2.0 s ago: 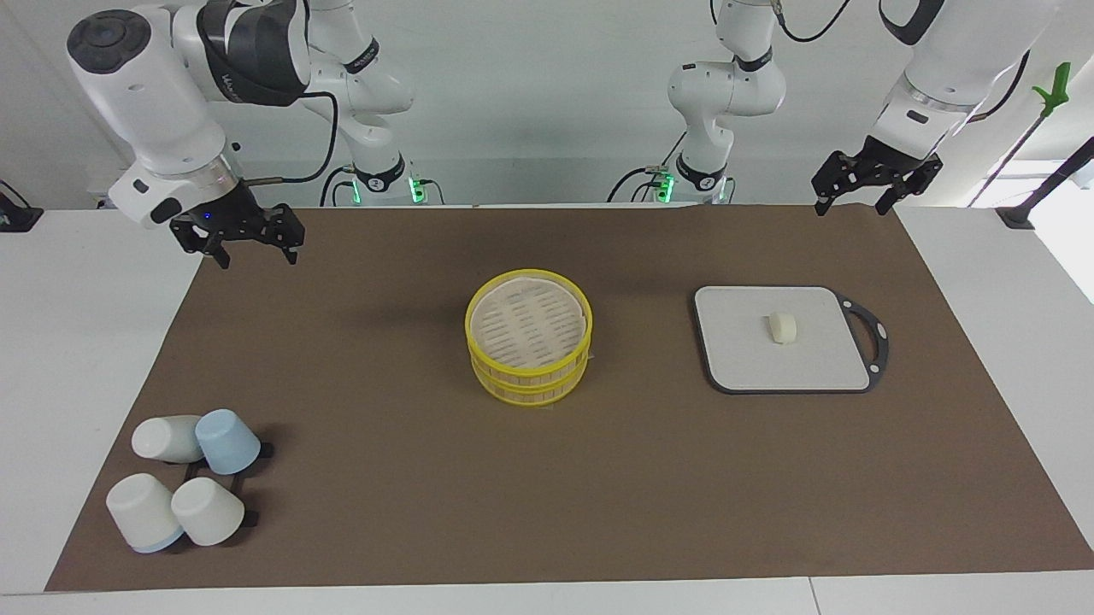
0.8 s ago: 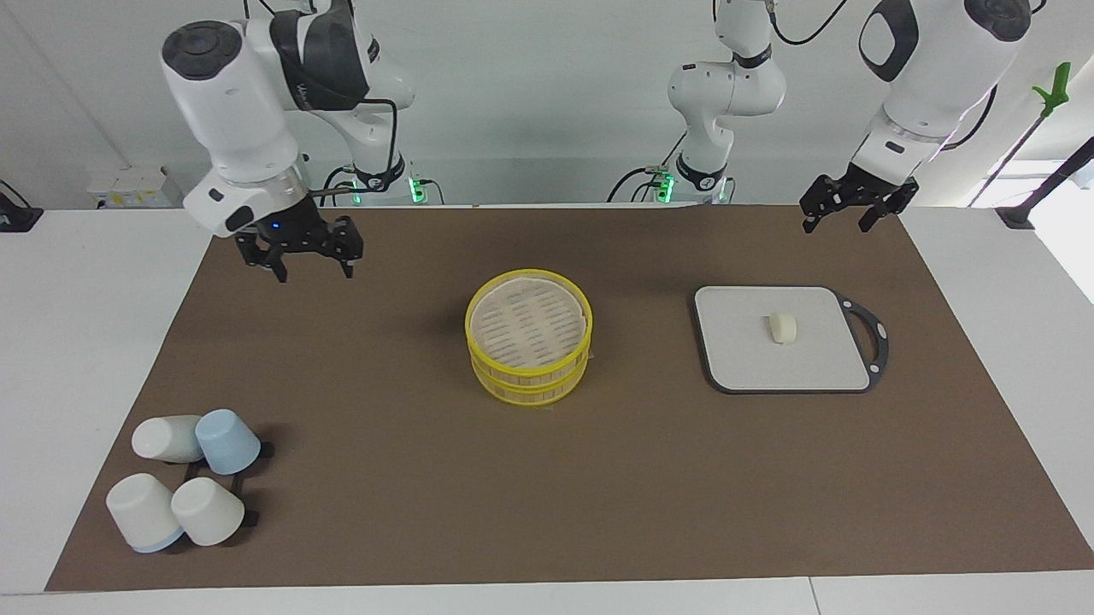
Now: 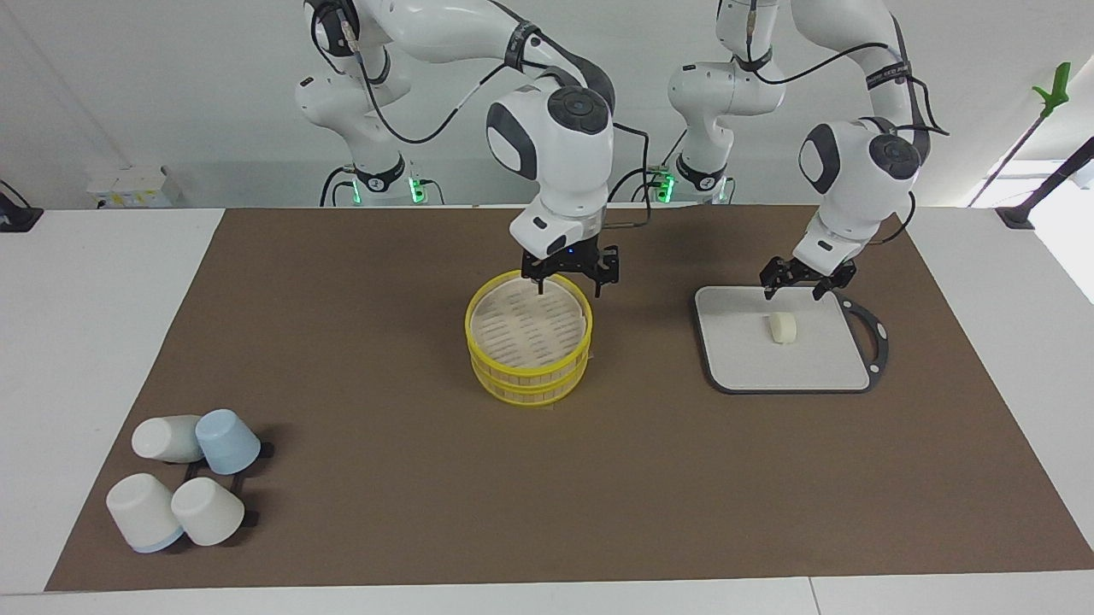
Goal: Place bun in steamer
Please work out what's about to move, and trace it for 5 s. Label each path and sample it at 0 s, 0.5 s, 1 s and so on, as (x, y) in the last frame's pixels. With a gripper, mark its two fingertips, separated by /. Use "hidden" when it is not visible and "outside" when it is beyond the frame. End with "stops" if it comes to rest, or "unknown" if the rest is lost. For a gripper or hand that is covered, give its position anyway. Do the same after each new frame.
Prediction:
yellow-rimmed steamer lid: (528, 326) (528, 326) (528, 326) (527, 326) (527, 325) (438, 356) (331, 370) (312, 365) (307, 362) (307, 360) (335, 353)
small white bun: (783, 326) (783, 326) (783, 326) (784, 327) (785, 328) (787, 316) (693, 310) (586, 318) (545, 326) (537, 337) (537, 337)
robot's left gripper: (771, 297)/(815, 297) (766, 318)/(810, 319) (764, 323)/(800, 325) (772, 326)/(789, 327) (775, 325)/(788, 326) (779, 313)/(793, 313) (685, 306)/(700, 302) (562, 317)/(578, 315) (527, 330)/(544, 329) (516, 336)/(552, 333) (547, 313)/(593, 305)
robot's right gripper: (544, 293)/(595, 296) (568, 301)/(617, 304) (571, 307)/(617, 309) (576, 319)/(603, 320) (585, 323)/(590, 324) (511, 346)/(517, 346) (397, 355)/(403, 355) (385, 353)/(391, 353) (381, 353)/(387, 353) (380, 352)/(385, 352) (389, 354)/(394, 354)

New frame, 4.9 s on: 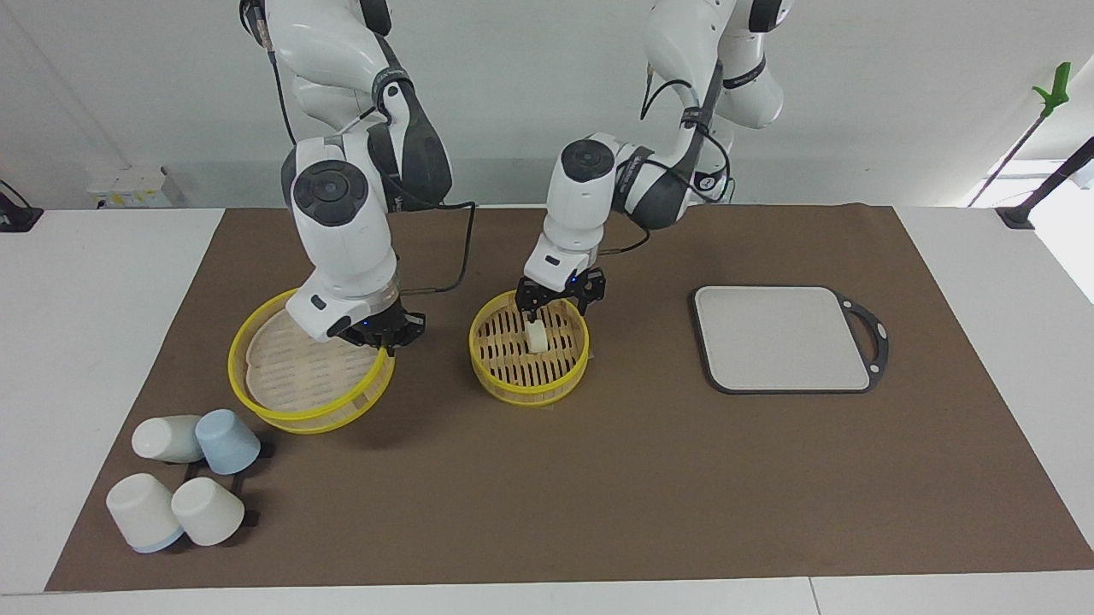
yellow-rimmed steamer lid: (311, 359) (423, 332) (489, 318) (521, 315) (525, 319) stops
robot's left gripper: (533, 322)/(578, 315) (627, 287)/(674, 277) (748, 254)/(795, 247) (793, 241)/(844, 235) (795, 233)/(847, 227) (805, 228)/(857, 221) stops
robot's right gripper: (384, 353)/(389, 353) (486, 334)/(492, 334) (566, 313)/(571, 314) (585, 316)/(590, 317) (584, 323)/(589, 323) stops

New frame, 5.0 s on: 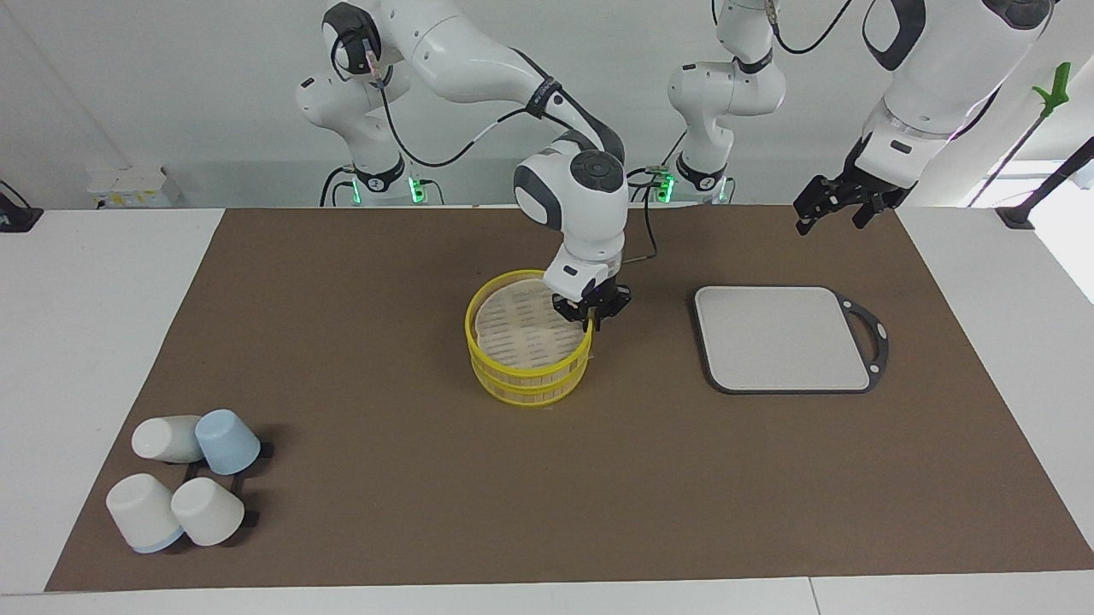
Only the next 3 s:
robot's right gripper: (585, 331)/(594, 330) (552, 332)/(596, 328) (406, 326)/(464, 320) (297, 293)/(358, 289) (241, 256)/(302, 254) stops

